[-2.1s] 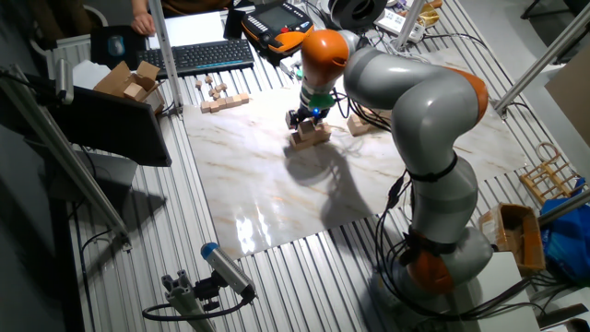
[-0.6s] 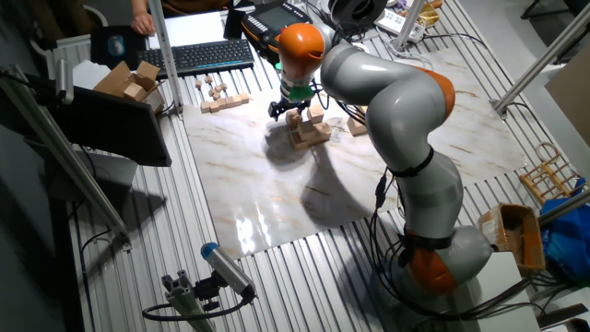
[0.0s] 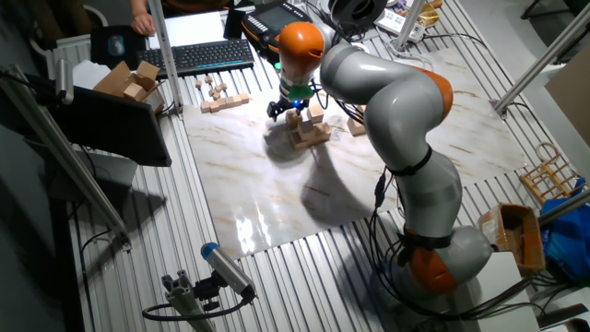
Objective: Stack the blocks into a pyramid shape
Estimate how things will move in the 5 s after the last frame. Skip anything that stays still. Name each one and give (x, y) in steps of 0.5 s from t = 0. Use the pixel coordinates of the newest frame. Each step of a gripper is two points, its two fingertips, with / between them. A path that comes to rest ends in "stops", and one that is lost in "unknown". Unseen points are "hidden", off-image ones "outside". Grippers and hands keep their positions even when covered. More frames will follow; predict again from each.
gripper: (274, 120)/(296, 114) (275, 120)/(294, 115) (276, 120)/(293, 116) (278, 114)/(297, 109) (282, 113)/(299, 108) (283, 114)/(300, 110) (283, 116)/(300, 112) (284, 118)/(300, 113) (285, 119)/(301, 115) (289, 115)/(300, 112) (293, 108)/(305, 106)

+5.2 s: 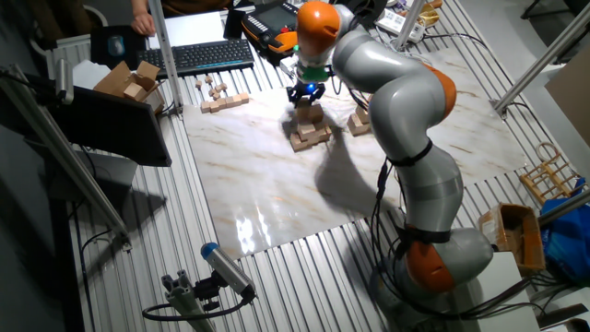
wooden cube: (303, 109) (312, 105) (317, 104) (323, 106) (325, 109) (325, 111) (325, 112) (325, 113) (324, 115) (323, 118) (322, 120)
gripper: (295, 106)/(308, 106) (303, 103)/(316, 104) (310, 103)/(323, 106) (316, 106)/(329, 110) (319, 107)/(330, 113) (320, 110)/(331, 116) (319, 111)/(328, 120) (320, 111)/(327, 121) (319, 112)/(325, 122) (320, 115)/(323, 126) (318, 118)/(322, 128)

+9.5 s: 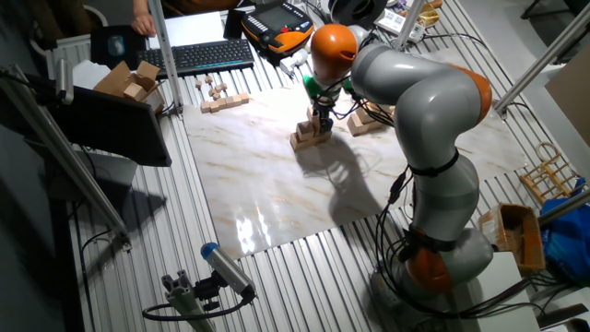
gripper: (315, 116)/(321, 131) (313, 112)/(320, 127) (312, 107)/(322, 121) (311, 104)/(323, 117) (310, 103)/(325, 113) (308, 101)/(324, 109) (304, 97)/(326, 104) (301, 98)/(324, 102) (301, 100)/(321, 101) (304, 103)/(321, 101) (305, 109)/(321, 104)

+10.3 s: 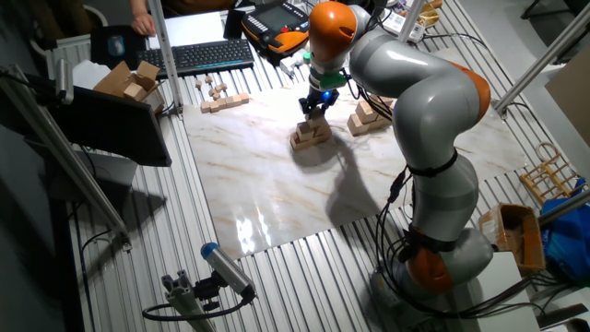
gripper: (309, 118)/(320, 115) (309, 121)/(320, 117) (309, 121)/(320, 117) (308, 121)/(320, 117) (308, 121)/(321, 117) (305, 121)/(323, 115) (305, 118)/(323, 113) (314, 114)/(327, 110) (324, 112)/(330, 110) stops

